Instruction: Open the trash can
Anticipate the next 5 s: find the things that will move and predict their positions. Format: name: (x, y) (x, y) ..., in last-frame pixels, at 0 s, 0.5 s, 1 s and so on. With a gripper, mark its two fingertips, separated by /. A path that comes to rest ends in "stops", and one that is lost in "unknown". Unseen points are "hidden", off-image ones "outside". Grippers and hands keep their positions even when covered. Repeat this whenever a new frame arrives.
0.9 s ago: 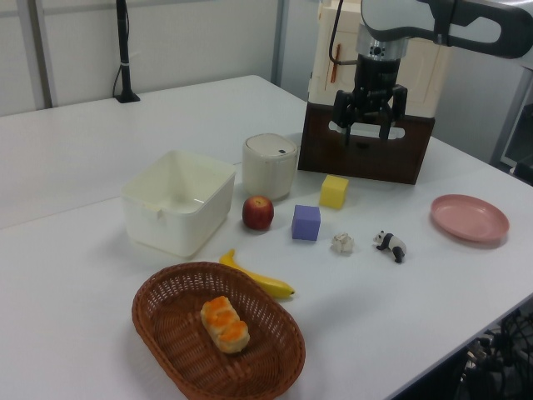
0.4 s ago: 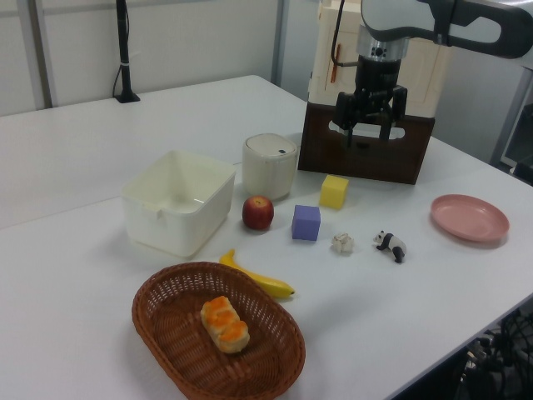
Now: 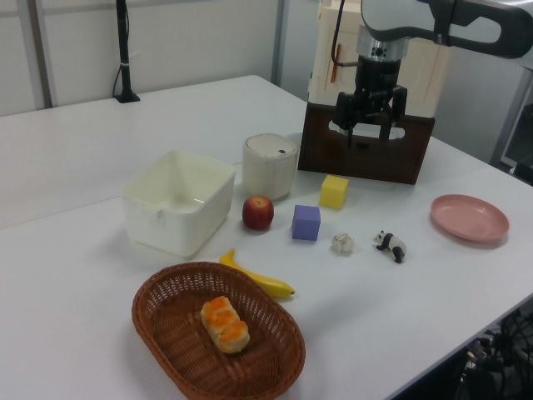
gripper: (382, 139)/(347, 146) (381, 141)/(346, 147) (386, 142)/(350, 148) (392, 144)/(356, 150) (379, 145)/(357, 148) (364, 144)/(362, 145) (331, 131)/(328, 131) (307, 131)/(304, 132) (289, 128)/(286, 128) (285, 135)/(283, 136) (288, 140)/(286, 141)

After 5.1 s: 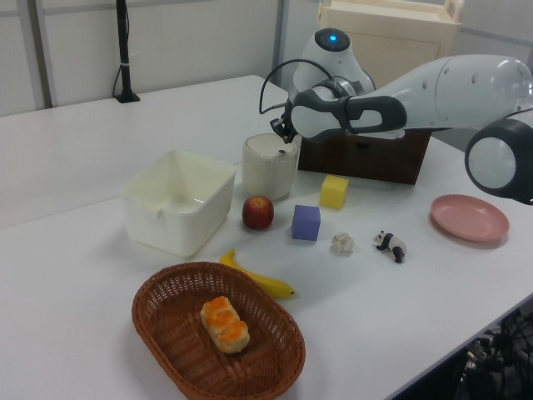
gripper: (288, 140)/(286, 141) (288, 145)/(286, 145) (287, 148)/(285, 149) (287, 148)/(284, 149) (287, 148)/(284, 149) (288, 137)/(285, 138) (293, 118)/(289, 118) (309, 145)/(305, 146) (361, 128)/(340, 132) (381, 126)/(344, 133) (383, 128)/(346, 133)

